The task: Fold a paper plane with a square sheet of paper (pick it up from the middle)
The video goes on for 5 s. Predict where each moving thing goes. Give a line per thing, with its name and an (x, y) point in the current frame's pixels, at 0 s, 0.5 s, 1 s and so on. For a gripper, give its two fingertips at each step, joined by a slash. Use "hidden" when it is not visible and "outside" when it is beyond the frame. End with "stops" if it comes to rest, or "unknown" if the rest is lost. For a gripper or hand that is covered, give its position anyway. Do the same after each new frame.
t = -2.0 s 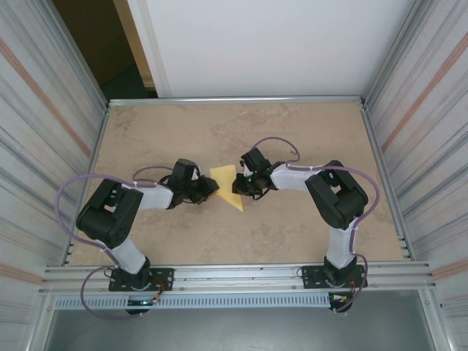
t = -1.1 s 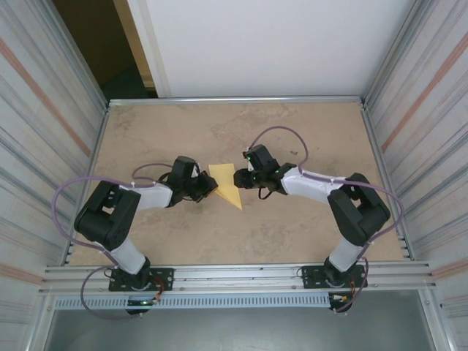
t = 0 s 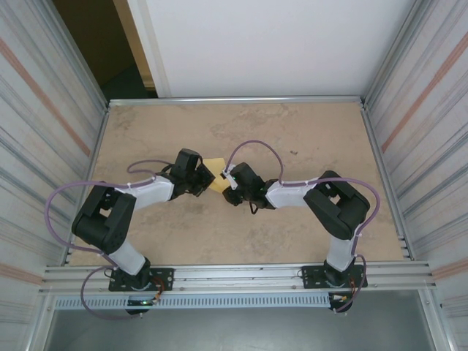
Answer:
robot's left gripper: (213, 180)/(213, 179) (213, 179)/(213, 179) (212, 179)/(213, 178) (212, 178)/(213, 177) (213, 178)/(213, 178) (213, 179)/(214, 178) (212, 178)/(212, 177) (209, 179)/(212, 175) (200, 176)/(205, 170) (211, 183)/(216, 178) (213, 184)/(219, 179)

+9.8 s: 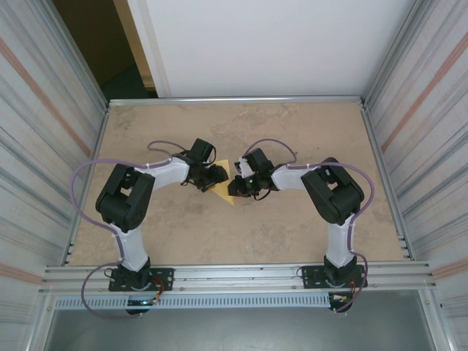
robot's left gripper: (214, 189)/(225, 184) (215, 186)/(226, 181) (214, 168)/(223, 164) (223, 178)/(225, 177) (226, 178)/(228, 177) (226, 178)/(228, 177) (226, 177)/(229, 175) (223, 172)/(224, 171) (225, 175)/(227, 174) stops

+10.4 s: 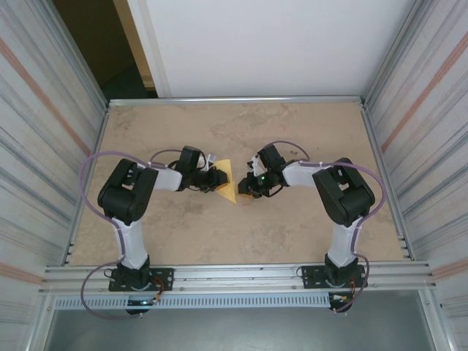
robot's left gripper: (227, 184)/(229, 182) (227, 184)/(229, 182) (227, 184)/(229, 182) (227, 184)/(229, 182) (227, 184)/(229, 182) (227, 184)/(229, 182) (227, 180)/(230, 178) (224, 168)/(226, 167) (224, 171)/(226, 170) stops
robot's right gripper: (237, 193)/(240, 194) (232, 194)/(234, 194) (232, 195)/(235, 196) (233, 192)/(234, 192) (229, 196)/(230, 196) stops

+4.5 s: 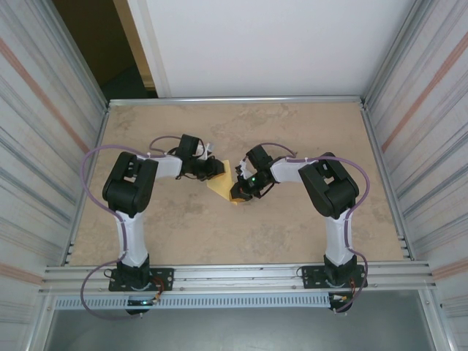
robot's left gripper: (223, 173)/(226, 172) (223, 173)/(226, 171) (223, 173)/(226, 172) (223, 172)/(226, 171) (224, 166)/(226, 165) (226, 180)/(227, 180) (218, 170)/(219, 169) (200, 157)/(201, 156) (221, 172)/(222, 172) (220, 177)/(221, 177) (220, 177)/(221, 177)
robot's right gripper: (230, 199)/(231, 199) (230, 198)/(231, 198) (224, 182)/(224, 182) (228, 188)/(228, 188) stops

